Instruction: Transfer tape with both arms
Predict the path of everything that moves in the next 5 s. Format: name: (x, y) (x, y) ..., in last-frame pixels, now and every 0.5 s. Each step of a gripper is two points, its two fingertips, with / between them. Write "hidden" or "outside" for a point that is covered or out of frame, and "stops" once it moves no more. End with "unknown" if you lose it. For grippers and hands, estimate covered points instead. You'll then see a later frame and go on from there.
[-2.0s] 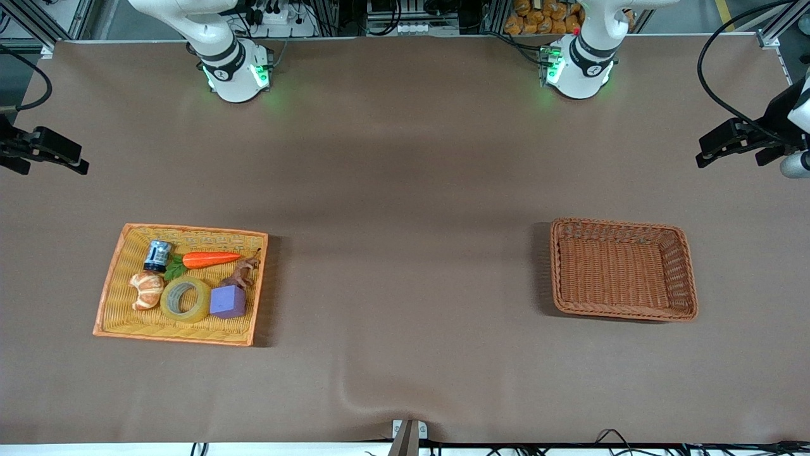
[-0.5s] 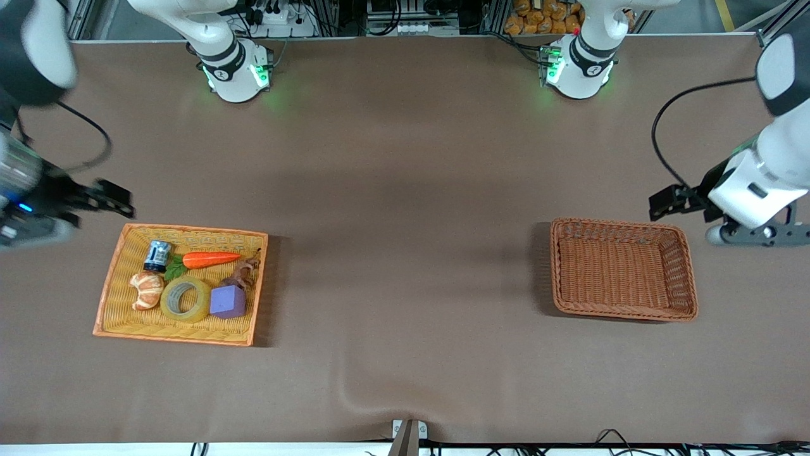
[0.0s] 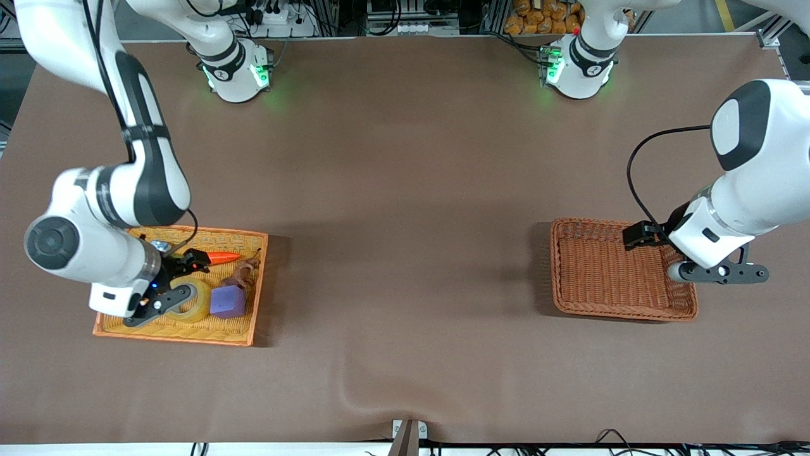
yellow tape roll: (186, 299) (186, 299) (186, 299) (186, 299) (187, 296) (267, 273) (347, 250) (402, 235) stops
robot's left gripper: (628, 247)/(675, 248) (614, 246)/(660, 247) (606, 250)/(652, 251) (608, 250)/(654, 252) (607, 250)/(653, 252) (590, 254)/(636, 257) (543, 259)/(585, 264) (536, 265)/(575, 269) (516, 261)/(554, 262) (454, 253)/(490, 249) (418, 248)/(452, 243)
robot's right gripper: (168, 290)/(204, 270) (169, 298)/(199, 276) (179, 299)/(205, 277) (192, 291)/(202, 283) (182, 286)/(189, 280) (236, 262)/(245, 257) (389, 225)/(398, 223) (417, 231)/(425, 229) (388, 238)/(417, 235) (286, 233)/(328, 233) (132, 189)/(178, 182)

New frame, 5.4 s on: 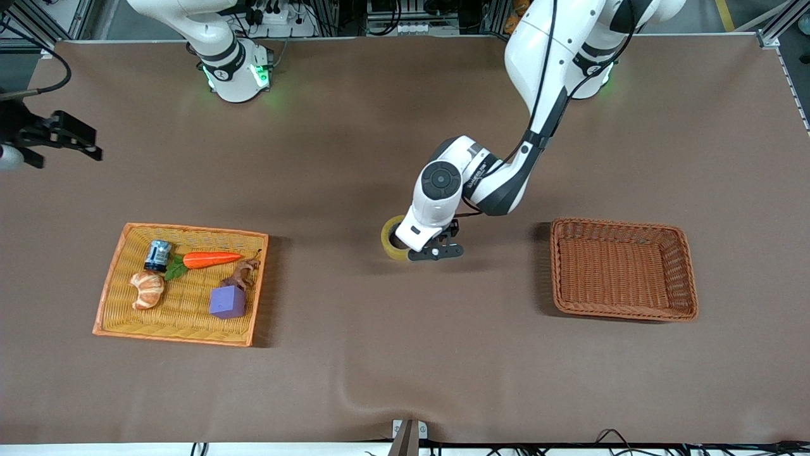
yellow tape roll: (402, 238) (405, 242) (464, 264) (556, 273) (603, 274) stops
robot's left gripper: (410, 241)/(439, 238) (417, 240)/(425, 239) (456, 261)/(464, 260) (594, 275)/(603, 274) (622, 273)/(630, 273) (647, 284)/(687, 285) (721, 234)/(778, 233) (707, 191)/(764, 186) (699, 183)/(755, 179) (691, 171)/(748, 170) (694, 164)/(750, 163)

